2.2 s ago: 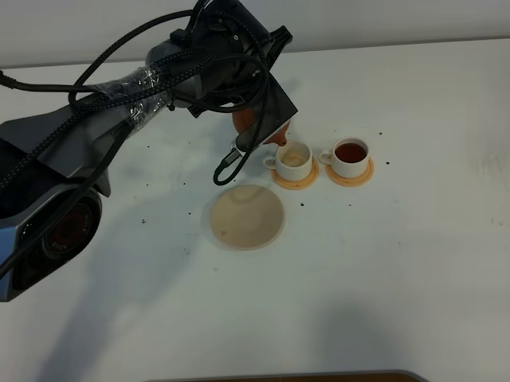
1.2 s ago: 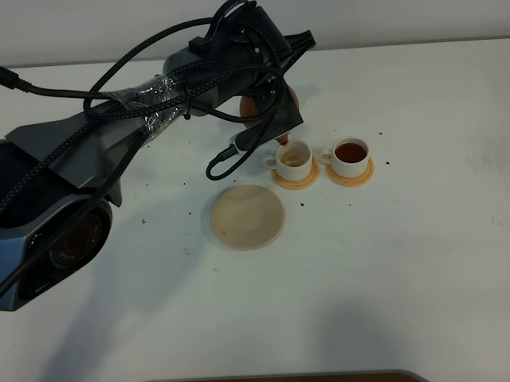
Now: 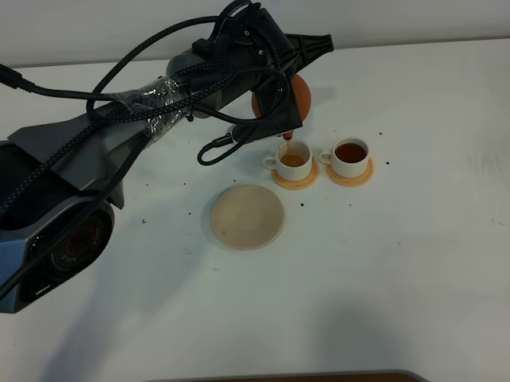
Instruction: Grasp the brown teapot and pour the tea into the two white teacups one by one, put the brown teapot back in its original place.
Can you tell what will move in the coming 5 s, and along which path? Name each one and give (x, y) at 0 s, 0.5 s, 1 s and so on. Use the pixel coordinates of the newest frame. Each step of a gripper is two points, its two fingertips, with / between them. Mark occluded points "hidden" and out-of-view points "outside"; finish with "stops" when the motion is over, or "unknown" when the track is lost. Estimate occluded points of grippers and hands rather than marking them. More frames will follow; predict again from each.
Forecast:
brown teapot: (281, 101) (287, 100) (290, 99) (293, 99) (294, 97) (297, 97) (298, 97) (299, 98) (300, 100) (300, 104) (299, 108)
black robot gripper: (272, 68)/(262, 71) (279, 65)/(269, 68) (283, 65)/(274, 66) (288, 64)/(278, 66) (289, 63)/(280, 65) (292, 63)/(282, 65) (293, 64)/(284, 65) (294, 64)/(285, 66) (295, 66)/(286, 68) (296, 70)/(286, 72) (293, 76)/(284, 77)

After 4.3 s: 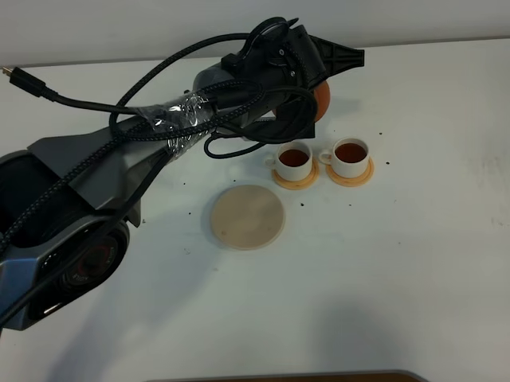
brown teapot: (300, 102) (299, 106) (294, 110) (269, 111) (229, 117) (235, 118) (239, 122) (237, 129) (240, 142) (243, 205) (242, 210)
black robot gripper: (296, 68)/(287, 70) (294, 74)/(285, 75) (286, 79)/(276, 81) (250, 86)/(242, 91) (198, 103)/(193, 111) (197, 116)/(197, 125) (197, 128)/(201, 138) (197, 139)/(204, 146) (205, 162)/(213, 168) (209, 225)/(219, 229) (209, 232)/(219, 236)

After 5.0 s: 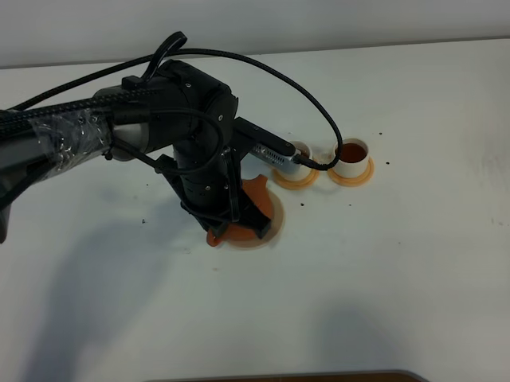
black robot gripper: (209, 232)/(219, 236) (210, 233)/(220, 238) (210, 233)/(221, 239) (198, 227)/(216, 237) (151, 218)/(176, 233) (70, 309)/(98, 316) outside outside outside outside outside

